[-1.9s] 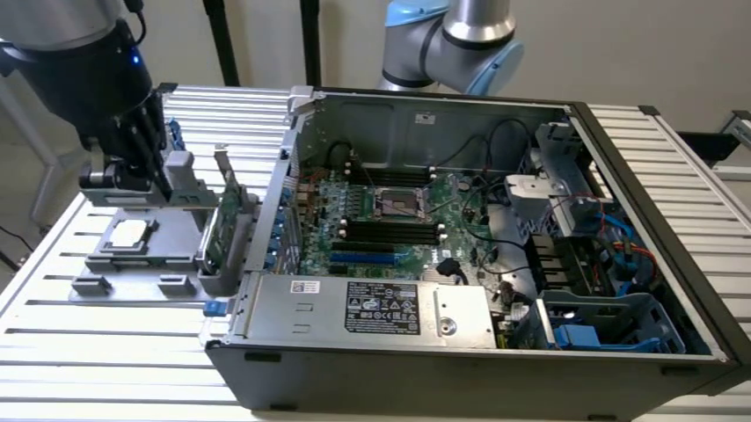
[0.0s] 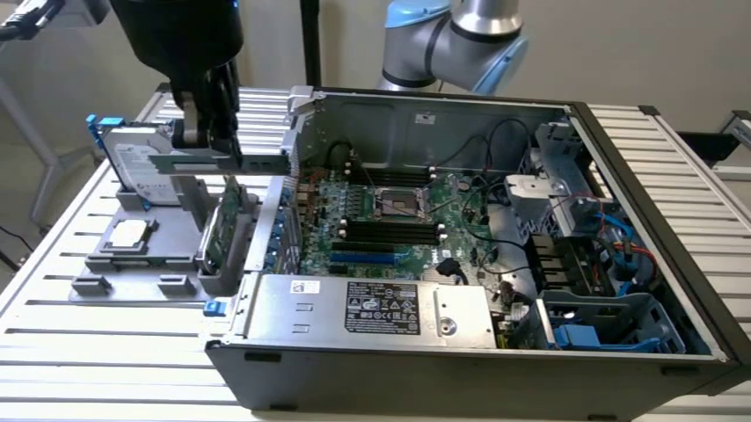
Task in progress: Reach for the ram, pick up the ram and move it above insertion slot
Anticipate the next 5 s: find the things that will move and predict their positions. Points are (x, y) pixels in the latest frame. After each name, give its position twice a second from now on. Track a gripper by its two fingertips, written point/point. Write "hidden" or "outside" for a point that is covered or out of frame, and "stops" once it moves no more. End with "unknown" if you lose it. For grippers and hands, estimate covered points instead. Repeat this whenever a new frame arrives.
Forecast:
green RAM stick: (221, 164) (245, 164) (268, 164) (292, 165) (315, 166) (334, 164) (352, 160) (366, 155) (378, 150) (387, 146) (391, 144)
gripper: (235, 164)/(235, 167) (259, 164)/(259, 167) (282, 164)/(282, 167) (306, 165)/(306, 168) (329, 167)/(329, 170) (351, 166)/(351, 168) (366, 161)/(367, 164) (380, 156)/(380, 159) (392, 151)/(392, 153) (401, 146)/(402, 148) (408, 144)/(408, 146)

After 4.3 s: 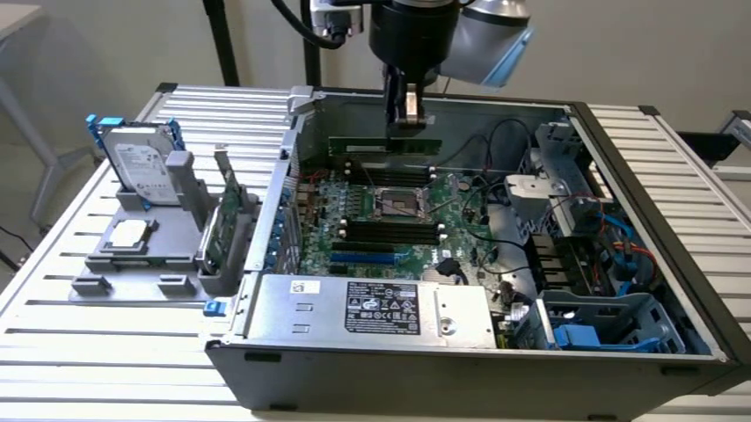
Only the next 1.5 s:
gripper: (398, 147)/(398, 150) (405, 144)/(406, 147) (410, 144)/(411, 146) (413, 144)/(413, 146)

